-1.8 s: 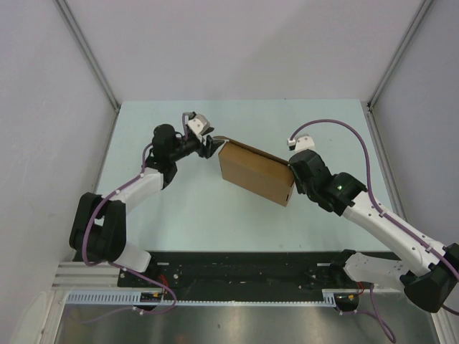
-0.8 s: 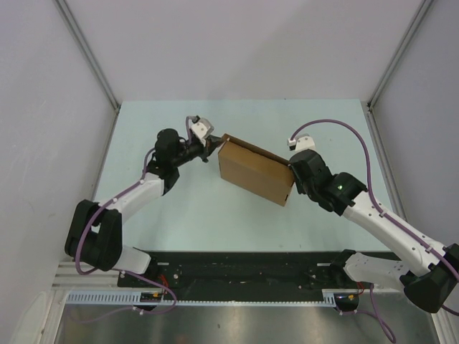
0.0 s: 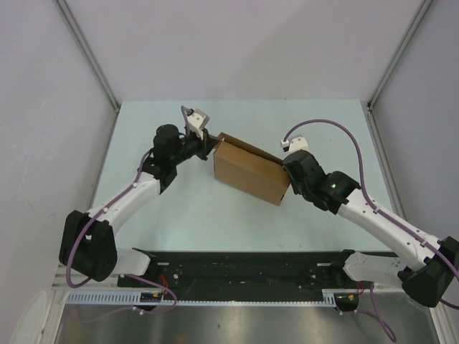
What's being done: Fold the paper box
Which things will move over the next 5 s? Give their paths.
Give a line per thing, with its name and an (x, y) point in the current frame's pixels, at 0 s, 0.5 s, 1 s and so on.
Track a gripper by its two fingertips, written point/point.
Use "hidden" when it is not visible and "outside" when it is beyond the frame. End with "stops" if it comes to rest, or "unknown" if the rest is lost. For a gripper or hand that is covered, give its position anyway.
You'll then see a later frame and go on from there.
robot's left gripper: (220, 140)/(220, 140) (224, 133)/(224, 133) (226, 130)/(226, 130) (226, 131)/(226, 131) (221, 138)/(221, 138) stops
robot's right gripper: (299, 178)/(299, 178) (298, 178)/(298, 178) (298, 178)/(298, 178) (298, 178)/(298, 178) (297, 177)/(297, 177) (293, 176)/(293, 176) (293, 169)/(293, 169) (292, 168)/(292, 168) stops

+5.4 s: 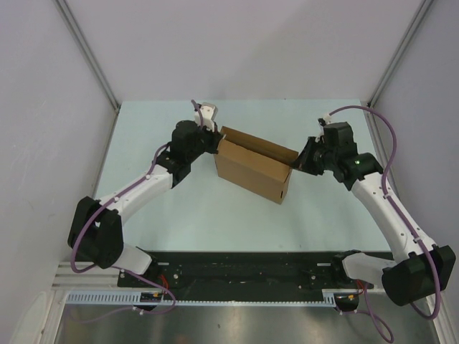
robot's left gripper: (223, 135)/(223, 135) (223, 136)/(223, 136) (224, 136)/(224, 136) (223, 136)/(223, 136) (221, 138)/(221, 138) (215, 143)/(215, 143) (212, 141)/(212, 141) (210, 137)/(210, 137) (212, 140)/(212, 140) stops
robot's right gripper: (291, 165)/(291, 165) (290, 170)/(290, 170) (287, 172)/(287, 172) (287, 174)/(287, 174) (288, 174)/(288, 174) (289, 173)/(289, 173) (285, 175)/(292, 175) (290, 176)/(299, 176) (289, 169)/(304, 170) (294, 152)/(304, 154) (291, 150)/(298, 151)

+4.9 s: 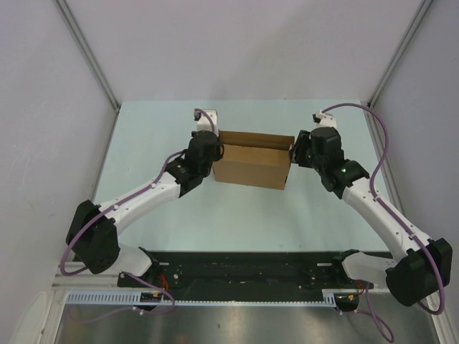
robot's left gripper: (215, 140)/(215, 140) (215, 140)/(215, 140) (215, 140)/(215, 140) (215, 140)/(215, 140) (216, 140)/(216, 140) (216, 140)/(216, 140) (216, 140)/(216, 140) (215, 141)/(215, 141) (213, 148)/(214, 148) (206, 151)/(211, 151) (196, 145)/(206, 145)
robot's right gripper: (291, 151)/(300, 153) (289, 152)/(293, 152) (291, 151)/(291, 151) (291, 152)/(291, 152) (286, 150)/(297, 150) (293, 142)/(294, 142) (294, 144)/(294, 144) stops

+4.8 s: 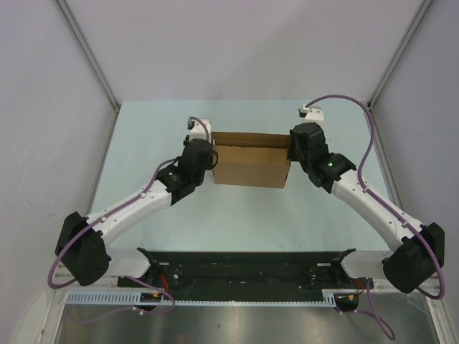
robot's left gripper: (199, 149)/(207, 149) (201, 142)/(212, 143) (202, 142)/(211, 143) (210, 144)/(210, 144) (211, 140)/(211, 140) (211, 143)/(211, 143) (211, 147)/(211, 147) (211, 149)/(211, 149) (212, 153)/(212, 153) (212, 155)/(212, 155) (215, 156)/(215, 156)
robot's right gripper: (292, 146)/(292, 146) (292, 146)/(292, 146) (292, 146)/(292, 146) (292, 146)/(292, 146) (291, 146)/(291, 146) (290, 146)/(290, 146) (289, 146)/(289, 146) (288, 147)/(288, 147) (286, 156)/(286, 156) (287, 157)/(287, 157) (289, 165)/(302, 165)

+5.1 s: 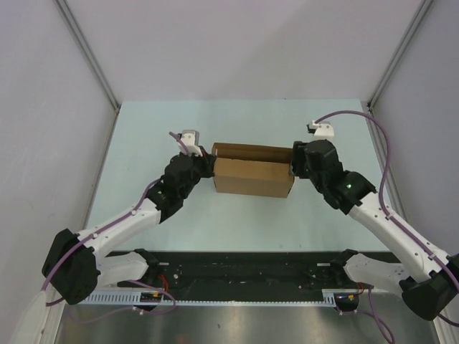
brown cardboard box: (253, 170) (253, 163) (253, 164) (253, 185) (251, 204) (251, 209) (251, 210) (250, 209) (247, 208) (250, 196) (255, 183)
robot's left gripper: (215, 156)/(215, 156) (196, 157)/(206, 157) (201, 191)/(201, 191) (217, 207)/(217, 207) (181, 204)/(181, 204) (223, 197)/(223, 197) (230, 206)/(230, 206) (193, 172)/(210, 168) (208, 191)/(224, 187) (221, 185)/(223, 184) (226, 168)/(228, 167)
robot's right gripper: (292, 160)/(306, 160) (299, 131)/(315, 132) (277, 109)/(289, 110) (257, 162)/(264, 160) (264, 181)/(271, 179) (265, 210)/(266, 210) (266, 209)/(272, 210) (281, 193)/(301, 200) (279, 205)/(299, 212) (278, 197)/(289, 202) (283, 178)/(293, 183)

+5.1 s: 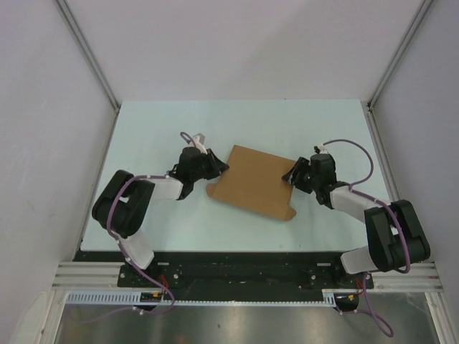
brown cardboard box: (255, 182) (255, 182) (255, 182) (247, 193) (238, 201) (238, 201) (238, 201) (238, 201) (238, 200) (238, 199) (241, 194)
robot's left gripper: (226, 168)/(229, 167) (199, 141)/(206, 138) (208, 213)/(209, 213) (211, 221)/(212, 221) (209, 211)/(210, 211) (205, 216)/(205, 216) (202, 215)/(202, 215) (192, 213)/(193, 212) (195, 217)/(196, 216) stops
robot's right gripper: (284, 177)/(294, 182) (293, 151)/(311, 159) (290, 151)/(304, 157) (280, 175)/(295, 179) (289, 175)/(306, 181) (252, 182)/(262, 183) (248, 187)/(256, 186) (264, 172)/(273, 172) (267, 184)/(273, 184) (268, 183)/(273, 183) (275, 177)/(280, 178)

